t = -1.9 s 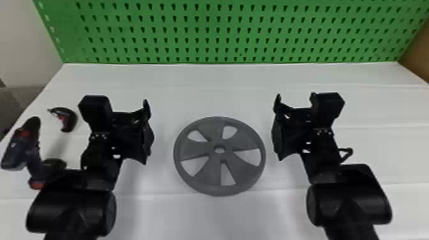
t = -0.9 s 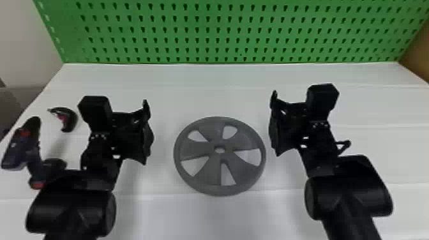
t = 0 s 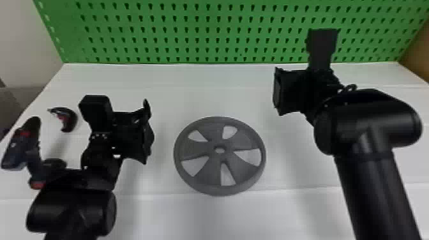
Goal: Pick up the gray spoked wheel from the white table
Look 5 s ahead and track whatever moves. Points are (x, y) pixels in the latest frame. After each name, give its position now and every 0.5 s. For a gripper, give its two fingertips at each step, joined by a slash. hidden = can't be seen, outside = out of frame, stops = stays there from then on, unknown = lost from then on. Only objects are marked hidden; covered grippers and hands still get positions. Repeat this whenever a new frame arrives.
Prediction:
robot's left gripper: (112, 101)/(148, 102) (112, 101)/(148, 102) (113, 99)/(149, 101) (116, 98)/(152, 101) (117, 98)/(154, 102) (119, 98)/(155, 102) stops
robot's right gripper: (283, 71)/(316, 70) (289, 81)/(320, 79) (293, 100)/(323, 99) (287, 117)/(315, 115) (283, 136)/(311, 135) (283, 143)/(310, 141) (282, 147)/(309, 144) (268, 152)/(293, 146) (254, 156)/(278, 147) (252, 155)/(276, 148) (256, 146)/(282, 140)

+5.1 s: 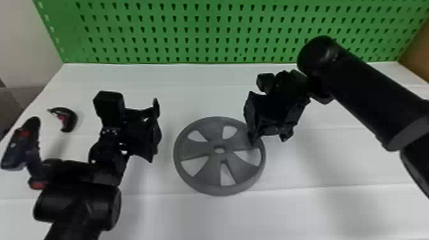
robot's right gripper: (254, 145)/(280, 140) (249, 145)/(277, 144) (250, 144)/(279, 146) (250, 144)/(279, 146) (251, 150)/(280, 153) (247, 154)/(274, 158) (250, 158)/(277, 161) (248, 158)/(275, 163) (250, 159)/(271, 162) (253, 159)/(269, 161) (261, 160)/(264, 161)

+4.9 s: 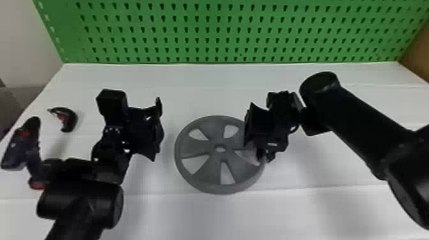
gray spoked wheel: (221, 154) (223, 139) (226, 125) (227, 109) (225, 89) (228, 83) (235, 73) (242, 73) (244, 83) (237, 87) (235, 87)
robot's left gripper: (125, 96)/(161, 100) (125, 95)/(161, 100) (125, 96)/(160, 100) (123, 98)/(158, 102) (114, 99)/(150, 102) (107, 97)/(145, 100) (103, 95)/(142, 97) (105, 94)/(143, 96) (109, 93)/(147, 96) (107, 94)/(145, 96) (102, 94)/(140, 95)
robot's right gripper: (261, 161)/(264, 161) (261, 160)/(264, 160) (263, 155)/(266, 156) (269, 117)/(272, 117) (262, 98)/(265, 99) (266, 92)/(269, 92) (277, 78)/(280, 79) (285, 80)/(289, 81) (290, 92)/(294, 92) (282, 92)/(286, 92) (282, 91)/(285, 91)

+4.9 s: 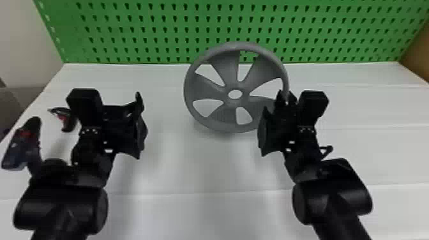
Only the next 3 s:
gray spoked wheel: (236, 87) (232, 89) (227, 92) (225, 91) stops
robot's left gripper: (102, 94)/(141, 95) (102, 94)/(140, 95) (106, 94)/(144, 96) (111, 96)/(149, 97) stops
robot's right gripper: (282, 91)/(286, 92) (276, 91)/(280, 91) (272, 91)/(276, 91) stops

